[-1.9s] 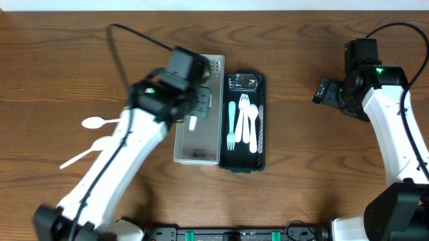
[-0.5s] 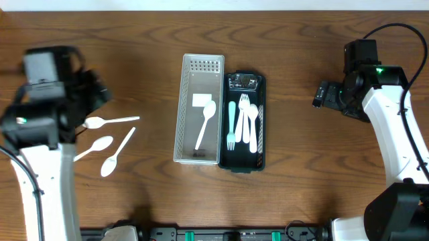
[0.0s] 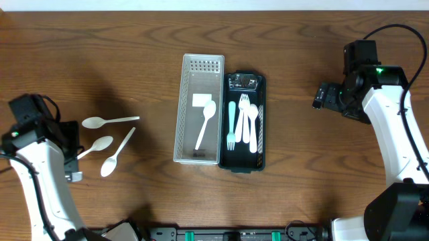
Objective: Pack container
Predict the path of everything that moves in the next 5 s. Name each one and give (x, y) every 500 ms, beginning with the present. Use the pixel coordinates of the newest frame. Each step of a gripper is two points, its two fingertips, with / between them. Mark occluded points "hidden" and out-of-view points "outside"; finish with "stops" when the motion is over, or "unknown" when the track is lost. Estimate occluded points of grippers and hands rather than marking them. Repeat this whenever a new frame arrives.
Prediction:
white plastic spoon: (88, 151) (88, 151) (88, 151) (88, 151) (88, 151) (89, 152) (89, 152) (88, 146) (125, 119) hidden hidden
robot's left gripper: (73, 173)/(71, 138) (85, 170)/(79, 138) (92, 171)/(85, 142) (95, 172)/(89, 146) (94, 167)/(90, 149) (93, 162)/(90, 152) (92, 158)/(91, 154) (91, 152)/(91, 151) (115, 110)/(116, 109) (192, 103)/(193, 103) (190, 115)/(209, 121)

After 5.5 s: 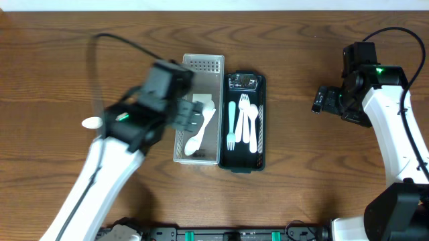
white plastic spoon: hidden hidden (117, 154) (117, 154) (117, 154) (117, 154) (117, 154) (118, 148) (121, 132) (128, 117) (168, 119)
robot's left gripper: (157, 93)/(193, 107) (74, 120)/(116, 121) (77, 121)/(114, 129) (101, 136)/(129, 147) (106, 145)/(133, 156) (111, 148)/(133, 156) (117, 150)/(126, 153) (120, 150)/(123, 151) (119, 144)/(120, 145) (133, 101)/(134, 101) (192, 100)/(193, 100)

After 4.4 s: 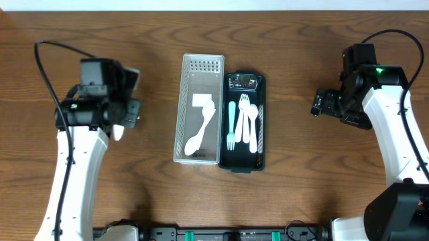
white plastic spoon: (123, 117) (163, 119) (194, 122) (192, 129) stops
robot's left gripper: (125, 106)/(126, 106) (191, 97)/(191, 97) (189, 112)/(202, 114) (168, 82)/(204, 88) (80, 106)/(89, 70) (106, 126)/(106, 97) (111, 135)/(111, 109) (110, 130)/(112, 113) (112, 129)/(112, 123) (113, 129)/(113, 129) (113, 132)/(113, 131)

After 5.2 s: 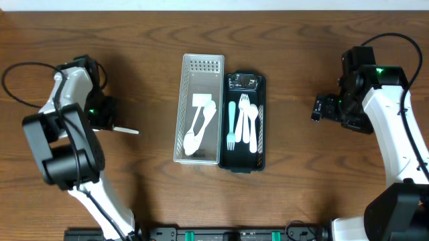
white plastic spoon: (109, 128) (137, 94) (193, 100) (195, 102) (196, 105) stops
robot's left gripper: (111, 129)/(111, 128) (137, 87)/(137, 87) (197, 92)/(197, 92) (198, 102)/(199, 102) (190, 105)/(203, 108) (123, 52)/(162, 49) (64, 64)/(101, 52) (74, 100)/(115, 87) (86, 161)/(127, 153) stops
robot's right gripper: (317, 118)/(352, 127) (317, 116)/(352, 125) (317, 115)/(352, 124) (317, 115)/(352, 124) (317, 111)/(351, 120) (302, 53)/(337, 55) (305, 46)/(342, 42) (332, 71)/(375, 71) (329, 147)/(368, 151) (326, 157)/(364, 160) (323, 170)/(360, 173)

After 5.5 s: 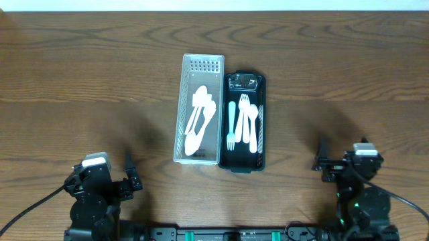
robot's left gripper: (86, 161)/(127, 153) (86, 161)/(127, 153) (86, 161)/(127, 153) (87, 163)/(128, 156) (99, 139)/(137, 135) (109, 137)/(146, 136) (109, 137)/(146, 136) (108, 137)/(146, 136) (119, 134)/(156, 138) stops
robot's right gripper: (322, 137)/(361, 137) (311, 135)/(348, 132) stops

